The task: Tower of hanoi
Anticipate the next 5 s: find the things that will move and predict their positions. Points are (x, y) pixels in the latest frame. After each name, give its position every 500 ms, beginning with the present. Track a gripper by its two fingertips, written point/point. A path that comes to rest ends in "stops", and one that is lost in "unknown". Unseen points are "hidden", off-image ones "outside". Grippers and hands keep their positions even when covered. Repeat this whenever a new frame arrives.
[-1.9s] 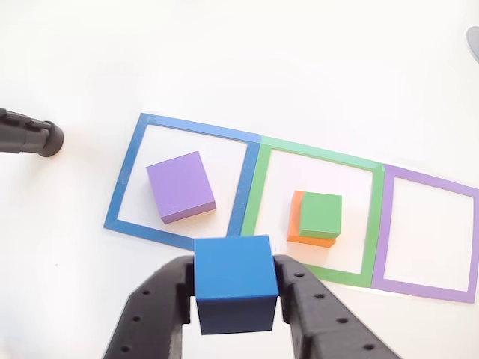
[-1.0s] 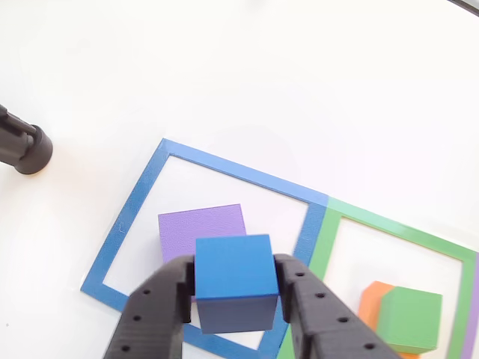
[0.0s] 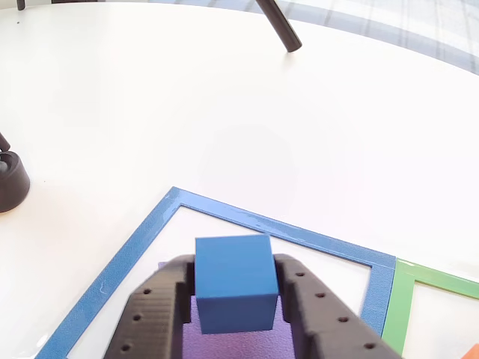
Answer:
small blue cube: (236, 283) (224, 297) (212, 310) (158, 286) (112, 200) (66, 211) (11, 245) hidden hidden hidden hidden
green cube: hidden hidden (474, 355) (361, 337) (250, 217) (210, 213) (183, 240) (175, 302) (174, 311) (177, 290) (196, 289)
orange block: (474, 355) (461, 356) (447, 357) hidden (245, 223) (207, 220) (182, 249) (174, 313) (172, 329) (175, 313) (192, 313)
black two-finger gripper: (189, 257)/(279, 256) (153, 258)/(278, 256) (117, 259)/(276, 256) (233, 260)/(277, 256) (235, 260)/(275, 256) (163, 258)/(276, 256) (85, 262)/(276, 256) (66, 265)/(276, 256) (63, 266)/(276, 256) (69, 265)/(276, 256) (96, 262)/(276, 256)

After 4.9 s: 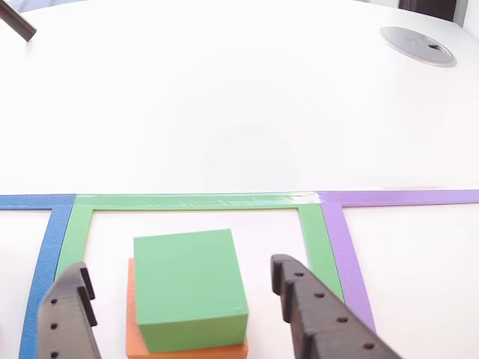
small blue cube: hidden hidden hidden (3, 320) (28, 236) (0, 275) hidden hidden hidden hidden hidden
green cube: (191, 291) (217, 283) (222, 282) (222, 282) (222, 282) (222, 282) (222, 282) (222, 282) (222, 281) (222, 281) (223, 293)
orange block: (187, 314) (211, 308) (213, 307) (207, 346) (168, 230) (103, 238) (53, 282) hidden hidden hidden hidden
black two-finger gripper: (81, 263)/(276, 256) (155, 257)/(276, 256) (160, 256)/(277, 256) (160, 256)/(277, 256) (160, 257)/(277, 257) (160, 257)/(277, 257) (160, 256)/(277, 256) (160, 256)/(277, 256) (160, 256)/(277, 256) (160, 256)/(278, 256) (131, 258)/(276, 256)

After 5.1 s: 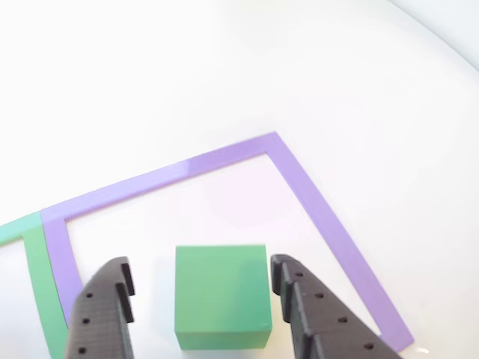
small blue cube: hidden hidden hidden (145, 174) (205, 166) (201, 221) (197, 261) (170, 282) (177, 285) (210, 280) (236, 279)
green cube: (223, 297) (277, 210) (349, 223) (417, 239) (448, 266) hidden hidden hidden hidden hidden hidden
orange block: hidden (75, 270) (184, 238) (287, 212) (334, 223) (405, 309) (424, 341) (444, 352) (459, 353) (472, 352) (474, 353)
black two-finger gripper: (123, 258)/(276, 256) (235, 260)/(276, 256) (235, 260)/(276, 256) (235, 260)/(276, 256) (236, 260)/(276, 256) (185, 256)/(276, 256) (60, 270)/(276, 256) (34, 273)/(276, 256) (62, 268)/(276, 256) (109, 259)/(276, 256) (189, 257)/(279, 256)

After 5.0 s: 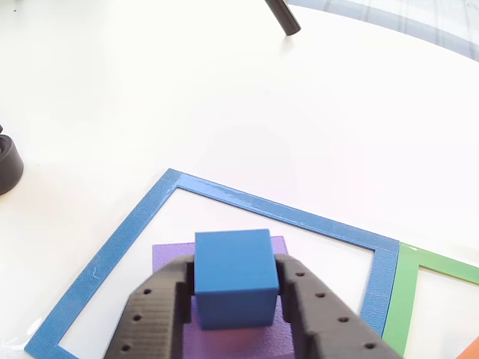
green cube: hidden hidden (466, 351) (301, 204) (268, 226) (236, 248) (204, 270) (226, 322) (237, 326) (231, 320) (215, 312)
orange block: (474, 353) hidden (280, 350) (165, 227) (112, 264) (59, 302) (6, 340) (2, 355) hidden hidden hidden
black two-finger gripper: (189, 257)/(279, 256) (189, 257)/(279, 256) (189, 257)/(279, 256) (189, 257)/(279, 256) (189, 257)/(279, 256) (189, 257)/(279, 256) (189, 257)/(279, 256) (189, 257)/(279, 256) (189, 257)/(279, 256) (189, 257)/(279, 256) (141, 257)/(277, 256)

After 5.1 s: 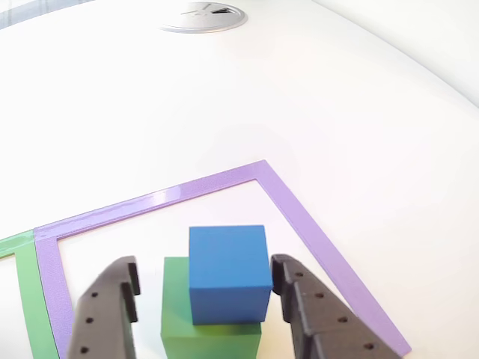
small blue cube: (230, 274) (228, 303) (265, 271) (330, 179) (367, 211) (443, 316) (467, 310) (478, 282) (477, 245) hidden hidden
green cube: (212, 310) (212, 324) (253, 281) (319, 186) (354, 218) (421, 325) (443, 329) (463, 301) (468, 267) (469, 252) (473, 254)
orange block: hidden (7, 358) (75, 298) (188, 197) (229, 213) (228, 337) (213, 346) (194, 329) (165, 297) (164, 281) (184, 280)
black two-finger gripper: (131, 257)/(276, 256) (98, 261)/(276, 256) (151, 260)/(276, 256) (234, 260)/(275, 257) (221, 259)/(276, 256) (52, 269)/(276, 256) (32, 274)/(276, 256) (27, 274)/(276, 256) (27, 274)/(276, 256) (49, 271)/(276, 256) (86, 265)/(277, 256)

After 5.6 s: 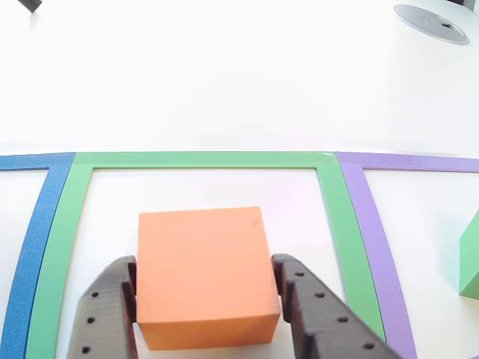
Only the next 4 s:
small blue cube: hidden hidden (412, 260) (404, 246) (433, 276) hidden hidden hidden hidden
green cube: (477, 257) (438, 261) (398, 265) (390, 251) (420, 281) hidden hidden hidden hidden

